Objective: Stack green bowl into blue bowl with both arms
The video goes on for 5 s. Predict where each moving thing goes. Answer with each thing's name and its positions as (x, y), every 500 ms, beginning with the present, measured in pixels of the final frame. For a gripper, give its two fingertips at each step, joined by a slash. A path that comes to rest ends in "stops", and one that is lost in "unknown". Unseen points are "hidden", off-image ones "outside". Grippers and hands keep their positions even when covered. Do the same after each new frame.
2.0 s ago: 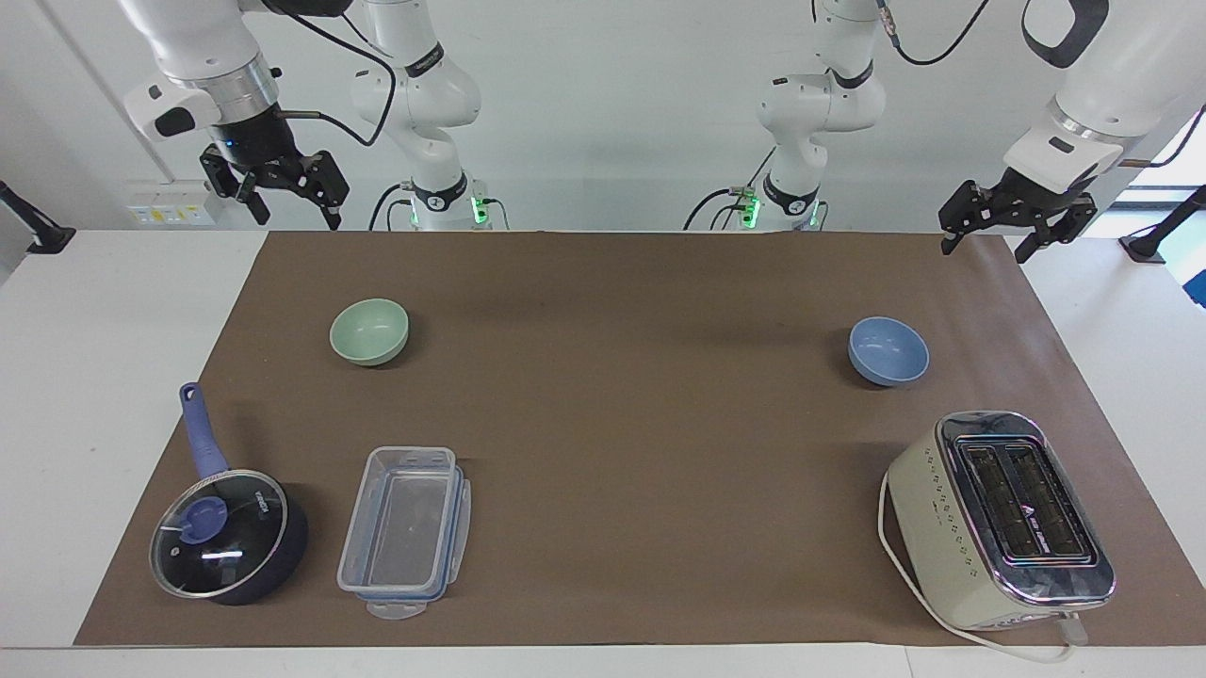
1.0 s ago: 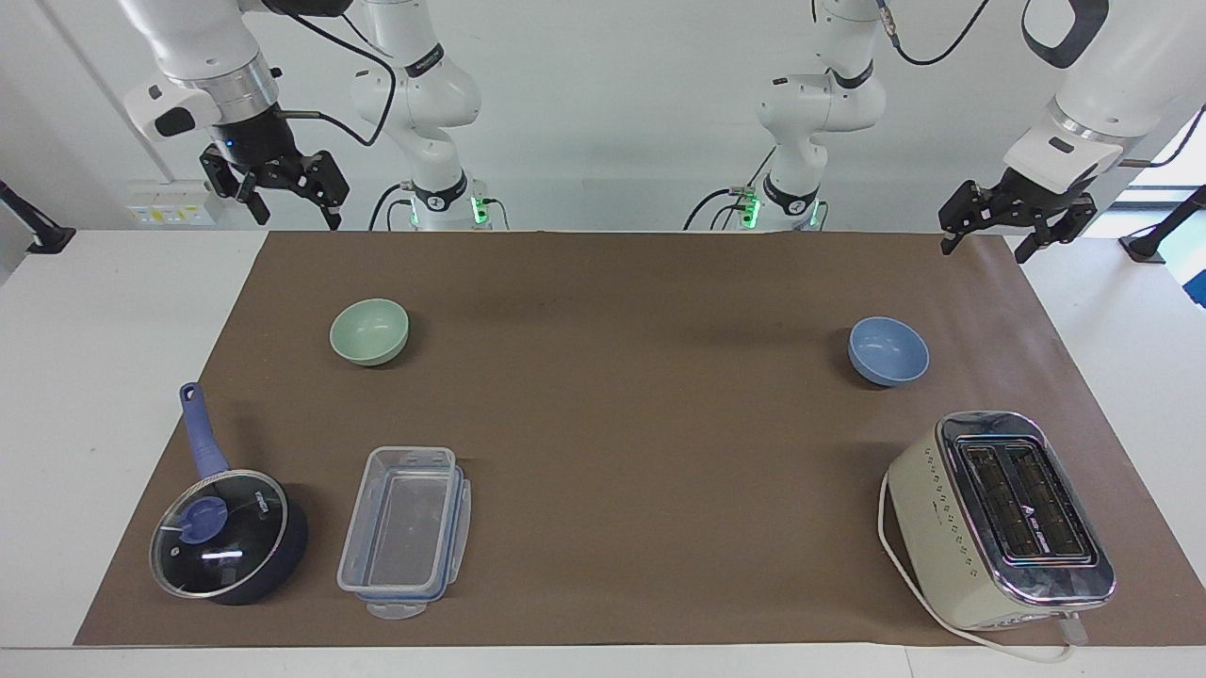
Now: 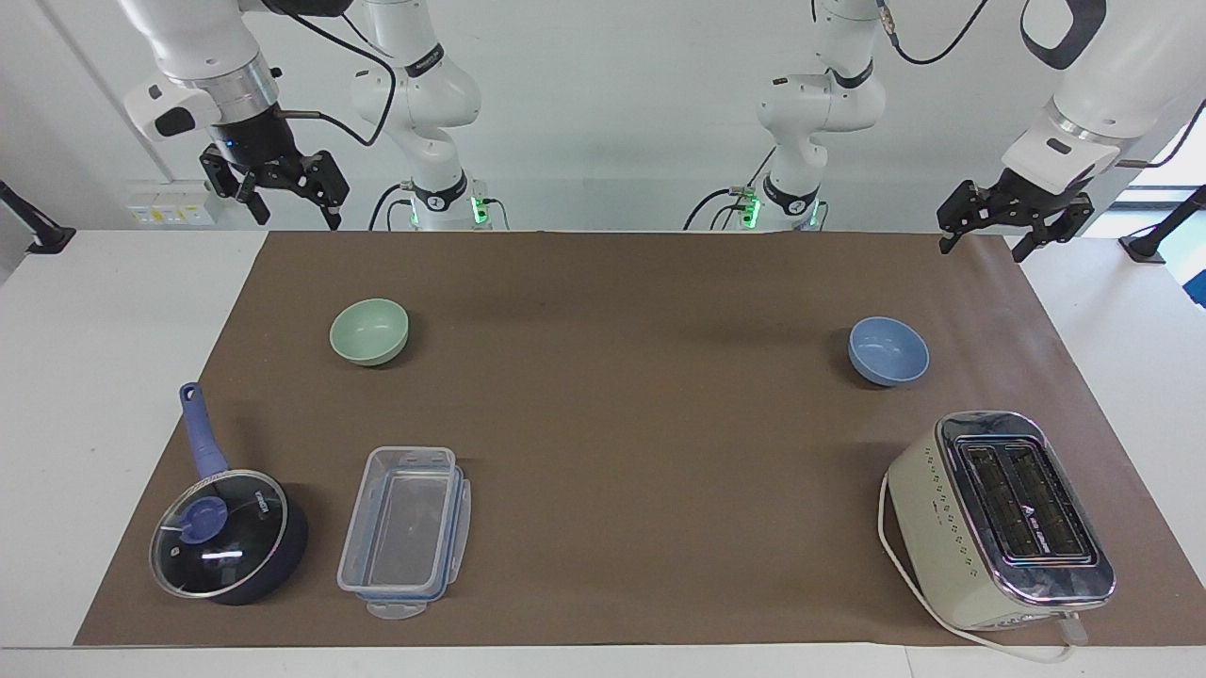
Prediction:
blue bowl: (887, 350) (887, 350) (887, 350) (887, 350) (887, 350) (887, 350) (887, 350) (886, 347) (887, 338) (824, 333) (723, 332)
robot's left gripper: (949, 249)/(1017, 256) (945, 262)/(1010, 270) (954, 283)/(1013, 291) (931, 308)/(980, 316) (912, 340)/(954, 347) (901, 349)/(935, 353) (904, 351)/(930, 355) (914, 354)/(916, 354) (919, 347)/(921, 347) (862, 342)/(864, 342) (754, 338)/(756, 338)

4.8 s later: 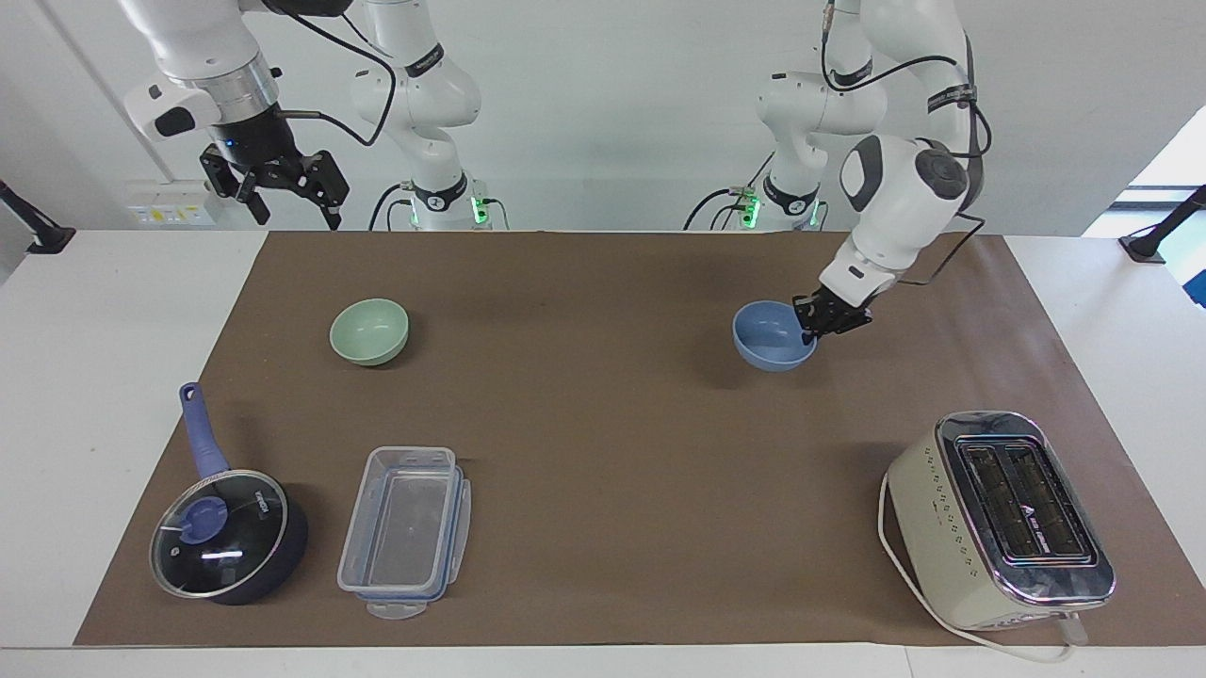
blue bowl: (773, 335) (669, 328) (634, 336) (613, 346) stops
robot's left gripper: (809, 343)/(811, 343) (702, 334)/(704, 334) (656, 337)/(658, 337) (644, 351)/(646, 352) (633, 352)/(657, 353) (652, 336)/(701, 340) (725, 336)/(781, 340) (853, 296)/(921, 304) (919, 257)/(990, 261) (924, 254)/(994, 258) (932, 249)/(1000, 252)

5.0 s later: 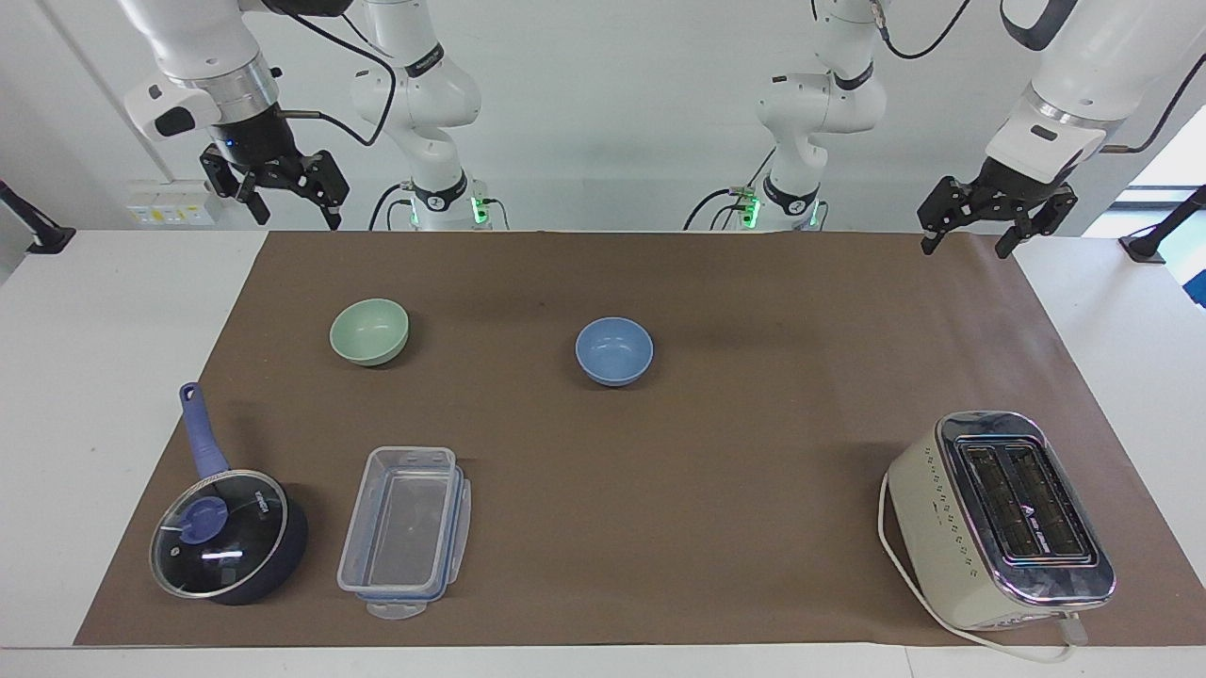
robot's right gripper: (267, 220)/(333, 225) (267, 220)/(333, 225) (267, 220)/(333, 225) (267, 220)/(333, 225) (267, 220)/(333, 225) (274, 220)/(341, 224) (242, 251)/(305, 256) (246, 315)/(299, 319) (293, 328)/(340, 328) (315, 335)/(359, 335) (328, 339)/(349, 336)

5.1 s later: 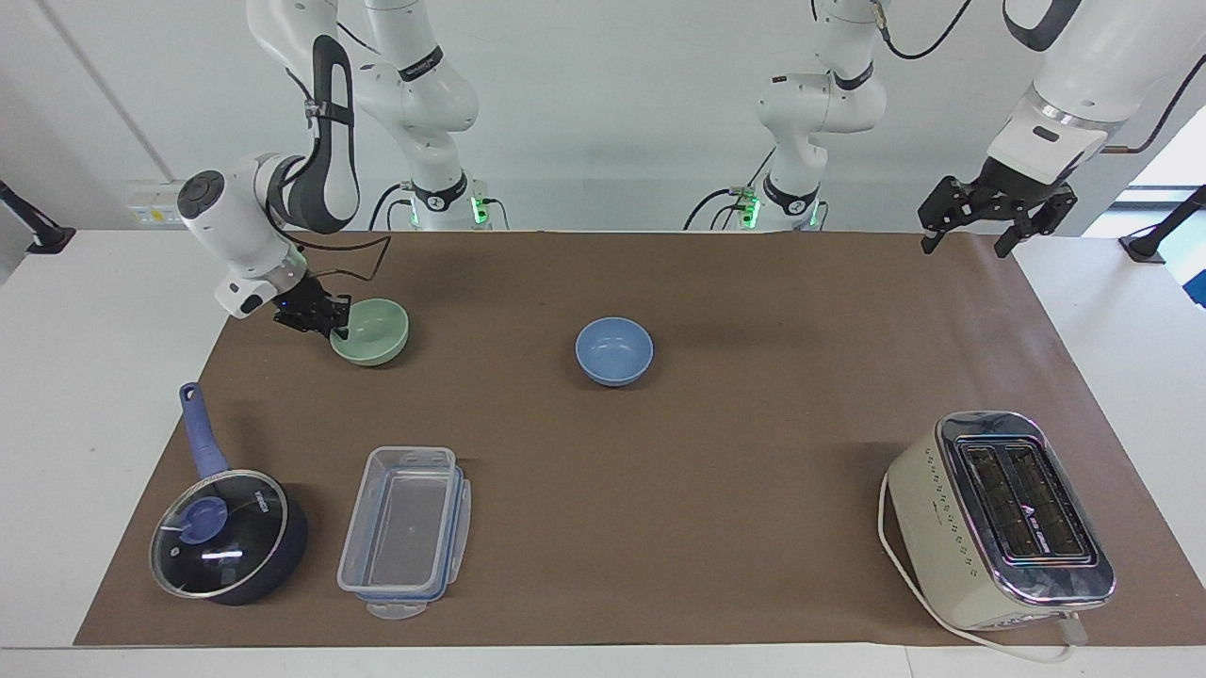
green bowl: (369, 331) (373, 328) (415, 303) (509, 303) (586, 298) (616, 322) (614, 335) stops
robot's right gripper: (333, 338)/(345, 336) (342, 333)/(344, 332) (376, 312)/(378, 311) (471, 318)/(473, 317) (551, 306)/(553, 305) (577, 331)/(579, 330) (577, 342)/(579, 341) (574, 346)/(576, 346) (565, 349)/(589, 345) (542, 344)/(595, 334) (434, 339)/(497, 331)

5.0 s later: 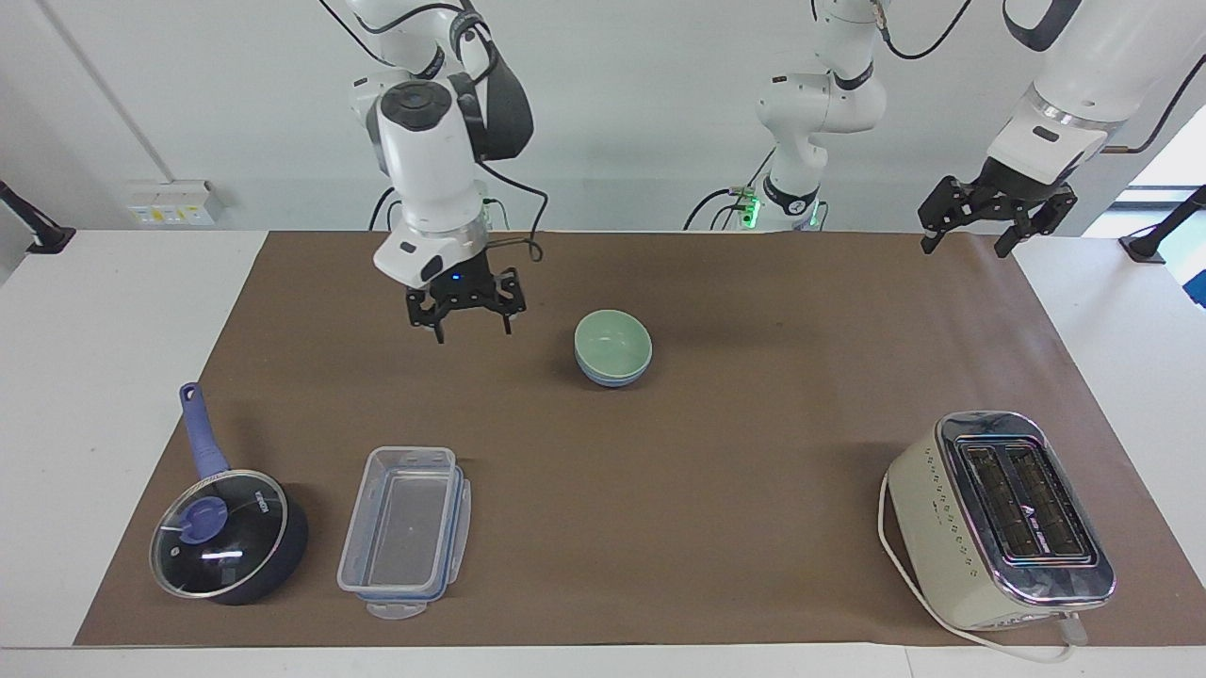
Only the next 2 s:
robot's right gripper: (443, 339)/(504, 331) (316, 311)/(384, 303) (300, 257)/(370, 253) (299, 250)/(369, 248) (284, 242)/(354, 242)

